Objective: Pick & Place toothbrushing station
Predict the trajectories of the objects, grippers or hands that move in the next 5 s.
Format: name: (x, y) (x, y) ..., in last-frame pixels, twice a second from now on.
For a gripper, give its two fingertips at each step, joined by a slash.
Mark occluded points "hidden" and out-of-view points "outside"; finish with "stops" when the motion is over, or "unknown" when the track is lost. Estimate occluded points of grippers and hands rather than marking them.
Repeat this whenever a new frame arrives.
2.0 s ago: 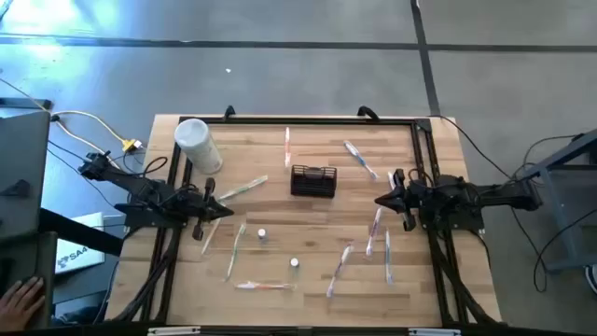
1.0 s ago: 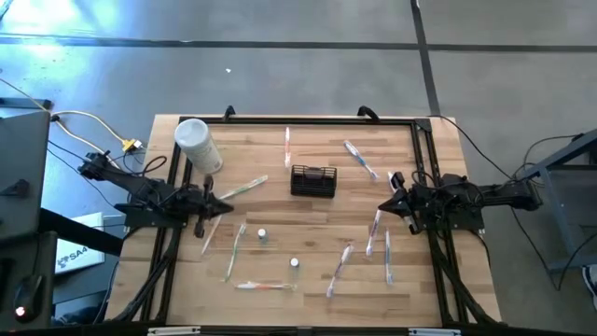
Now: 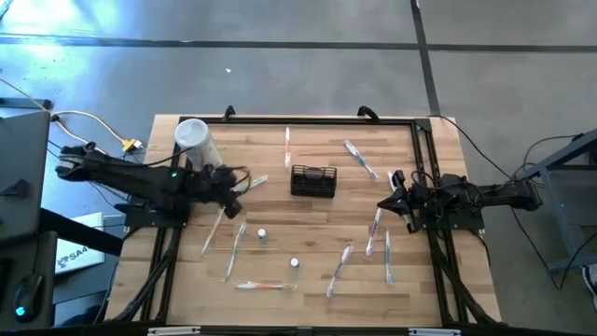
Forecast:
wrapped green toothbrush: (243, 189) (243, 189) (243, 189) (243, 189) (243, 190) (247, 190) (267, 186) (294, 196) (318, 207) (323, 209) (327, 210)
wrapped orange toothbrush: (213, 230) (213, 230) (213, 230) (214, 233) (216, 238) stops
robot's left gripper: (237, 184)/(242, 191) (242, 181)/(248, 186) (241, 184)/(246, 189) (239, 188)/(244, 193) (243, 193)/(243, 194) (238, 189)/(239, 190) (262, 179)/(262, 180) (306, 196)/(306, 197) (328, 208)/(327, 209) (332, 209)/(332, 210) (337, 211)/(337, 212)
robot's right gripper: (376, 206)/(376, 205) (376, 207)/(375, 207) (375, 207)/(375, 207) (375, 207)/(375, 207) (375, 207)/(375, 207) (375, 207)/(375, 207) (373, 205)/(373, 204) (377, 194)/(375, 180) (362, 198)/(361, 180) (354, 210)/(352, 190) (336, 216)/(333, 197)

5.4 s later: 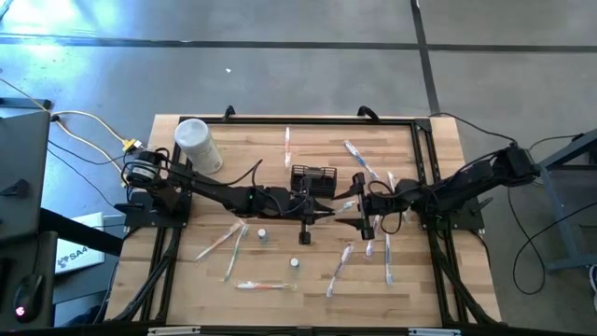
wrapped green toothbrush: (331, 212) (332, 211) (333, 210) (336, 200) (341, 178) (340, 162) (332, 161) (328, 164) (328, 167) stops
robot's left gripper: (336, 212)/(336, 212) (334, 211)/(334, 212) (333, 209)/(333, 214) (330, 203)/(332, 222) (297, 187)/(300, 206) (262, 172)/(268, 190) (259, 175)/(265, 192) (264, 183)/(270, 200) stops
robot's right gripper: (334, 220)/(331, 201) (333, 217)/(331, 206) (331, 212)/(331, 211) (331, 207)/(331, 206) (337, 181)/(338, 180) (335, 158)/(335, 157) (326, 158)/(327, 157) (322, 163)/(322, 163) (321, 164)/(322, 164) (321, 166)/(324, 162) (324, 158)/(332, 149)

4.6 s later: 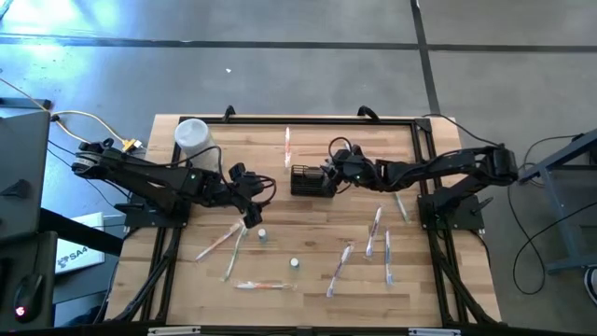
robot's left gripper: (264, 184)/(270, 201) (264, 184)/(270, 201) (264, 187)/(270, 204) (265, 187)/(271, 204) (266, 196)/(270, 213) (263, 214)/(262, 232) (261, 225)/(259, 244) (257, 225)/(266, 239) (255, 226)/(267, 237) (255, 221)/(266, 234) (249, 216)/(264, 228)
robot's right gripper: (321, 167)/(325, 161) (326, 156)/(335, 146) (345, 171)/(352, 158) (366, 229)/(365, 216) (359, 246)/(355, 232) stops

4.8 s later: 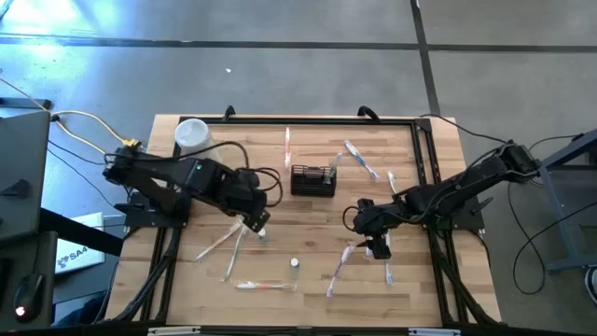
robot's left gripper: (241, 204)/(257, 215) (252, 219)/(266, 232) (253, 221)/(268, 232) (253, 222)/(267, 234) (255, 219)/(268, 232) (256, 217)/(269, 230) (234, 209)/(249, 220) (251, 223)/(266, 233) (252, 224)/(267, 234) stops

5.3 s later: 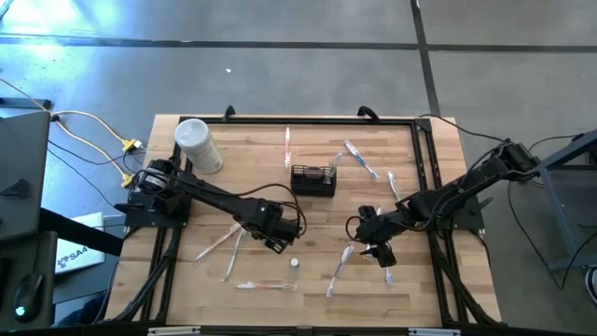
robot's left gripper: (257, 228)/(268, 237) (261, 232)/(265, 236) (270, 214)/(274, 219) (295, 173)/(299, 176) (310, 169)/(314, 173) (309, 173)/(313, 177) (308, 173)/(311, 177) (309, 173)/(312, 177) (309, 170)/(312, 174) (308, 175)/(311, 179) (307, 175)/(310, 179)

